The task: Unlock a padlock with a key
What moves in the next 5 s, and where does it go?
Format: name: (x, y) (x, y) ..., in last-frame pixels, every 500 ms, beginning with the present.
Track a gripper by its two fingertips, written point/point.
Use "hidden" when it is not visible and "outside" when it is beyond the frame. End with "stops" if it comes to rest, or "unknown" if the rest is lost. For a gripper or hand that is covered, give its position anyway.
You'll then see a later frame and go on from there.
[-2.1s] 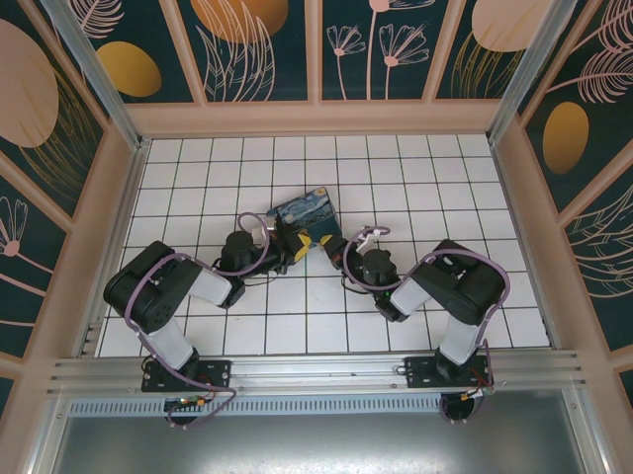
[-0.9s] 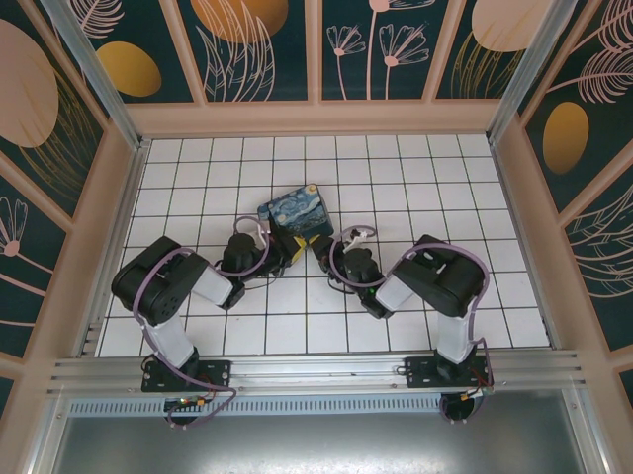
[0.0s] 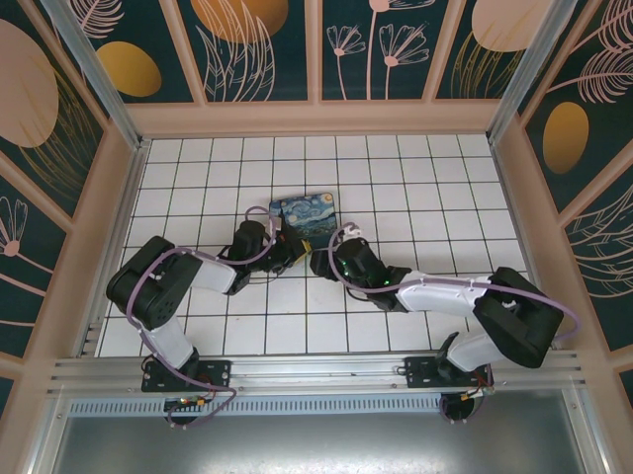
small silver key: (312, 255) hidden hidden (313, 259) (311, 261) (309, 264) (313, 265) (317, 266) (317, 268) hidden hidden
robot's left gripper: (309, 248)/(310, 247) (309, 252)/(310, 251) (309, 252)/(310, 251) (307, 252)/(308, 250) (307, 255)/(308, 254) (305, 258)/(306, 257) (300, 260)/(308, 253) (291, 246)/(307, 236) (279, 220)/(300, 211) (263, 218)/(286, 209) (263, 218)/(286, 209)
robot's right gripper: (314, 256)/(332, 256) (315, 268)/(331, 261) (311, 262)/(324, 256) (312, 260)/(315, 259) (306, 261)/(316, 258) (310, 263)/(324, 262) (312, 247)/(326, 249) (317, 240)/(330, 242) (318, 256)/(331, 255) (313, 258)/(325, 256) (311, 259)/(322, 257)

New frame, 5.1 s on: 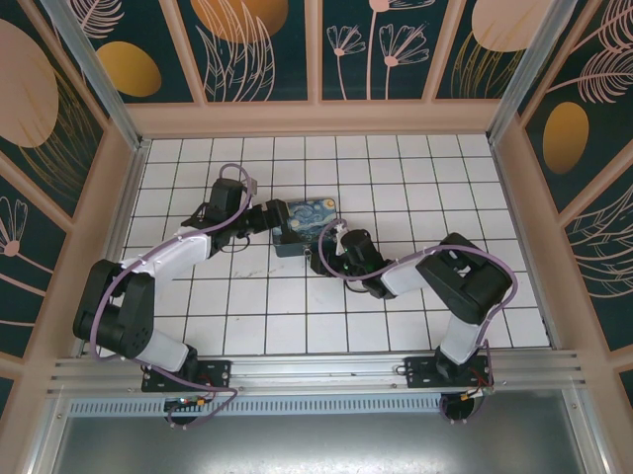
blue Starry Night tin box: (306, 227) (308, 225) (309, 225) (310, 224) (312, 224) (314, 223) (316, 219) (316, 212) (315, 209) (312, 207) (309, 205)
small blue padlock: (311, 258) (314, 257) (315, 256) (317, 254) (319, 253) (320, 252) (326, 246) (334, 236) (336, 230) (344, 222) (339, 229)
small silver key: hidden hidden hidden (315, 268) (316, 267) (316, 266) (320, 260) (327, 250) (331, 244) (339, 233) (335, 240)
robot's left gripper: (262, 218)/(286, 208) (262, 217)/(285, 208) (261, 218)/(285, 210) (262, 230)/(289, 226) (260, 229)/(288, 226) (264, 227)/(290, 225) (268, 225)/(291, 223) (272, 223)/(293, 221) (274, 221)/(294, 219) (275, 220)/(295, 218) (268, 221)/(295, 218)
robot's right gripper: (311, 258)/(321, 257) (313, 259)/(316, 259) (315, 259)/(316, 259) (316, 258)/(317, 258) (316, 258)/(316, 258) (320, 255)/(320, 256) (326, 248)/(327, 249) (332, 237)/(332, 237) (334, 231)/(334, 231) (340, 207)/(341, 207) (347, 223)/(347, 223)

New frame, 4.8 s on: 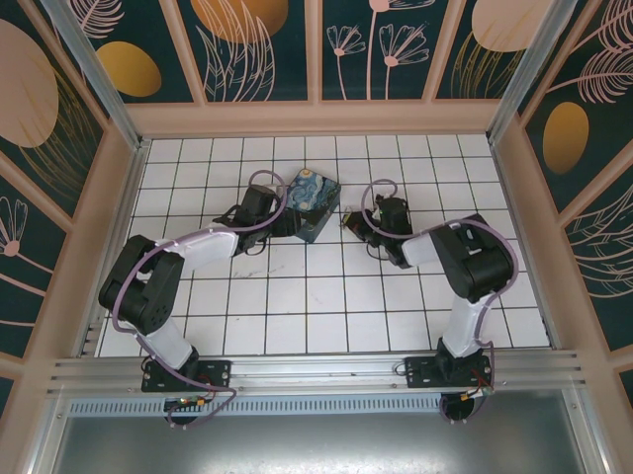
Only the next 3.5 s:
small blue padlock: (349, 217) (324, 248) (305, 279) stops
small silver key: (343, 226) (322, 260) (302, 293) stops
robot's left gripper: (272, 220)/(296, 217) (263, 217)/(294, 214) (252, 198)/(285, 195) (229, 198)/(264, 191) (192, 195)/(229, 184) (165, 208)/(202, 197) (167, 222)/(202, 214) (169, 214)/(204, 208)
robot's right gripper: (347, 219)/(347, 219) (324, 248)/(325, 248) (306, 282)/(307, 282) (338, 240)/(362, 250) (435, 184)/(469, 203) (446, 220)/(480, 235) (431, 219)/(466, 225) (431, 210)/(465, 214)

